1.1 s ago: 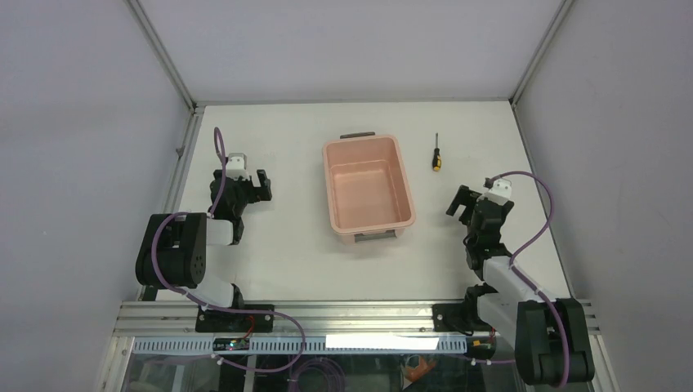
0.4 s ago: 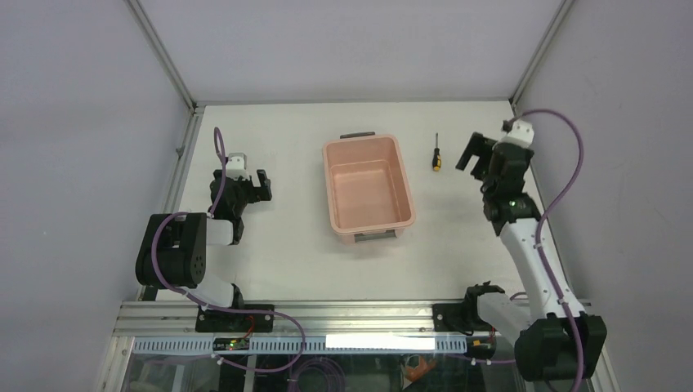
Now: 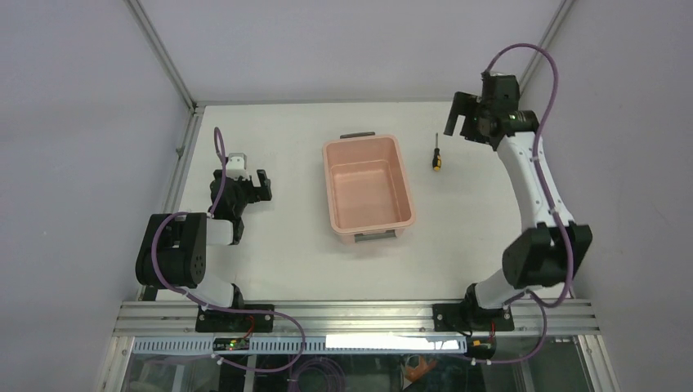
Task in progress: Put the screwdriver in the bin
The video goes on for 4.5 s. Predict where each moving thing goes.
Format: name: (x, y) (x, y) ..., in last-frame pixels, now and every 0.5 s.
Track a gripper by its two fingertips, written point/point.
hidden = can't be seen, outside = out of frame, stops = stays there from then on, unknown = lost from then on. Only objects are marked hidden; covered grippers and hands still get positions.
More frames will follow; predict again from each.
black and yellow screwdriver: (436, 156) (436, 156) (437, 156) (440, 150) (441, 131) (383, 152) (363, 207) (353, 210) stops
robot's right gripper: (449, 130)/(482, 138) (431, 150)/(459, 152) (433, 162)/(448, 163) (439, 157)/(445, 158) (445, 135)/(452, 135) (382, 161)/(390, 160) (366, 199)/(379, 196) (358, 178)/(382, 172) (449, 146)/(484, 150) unknown

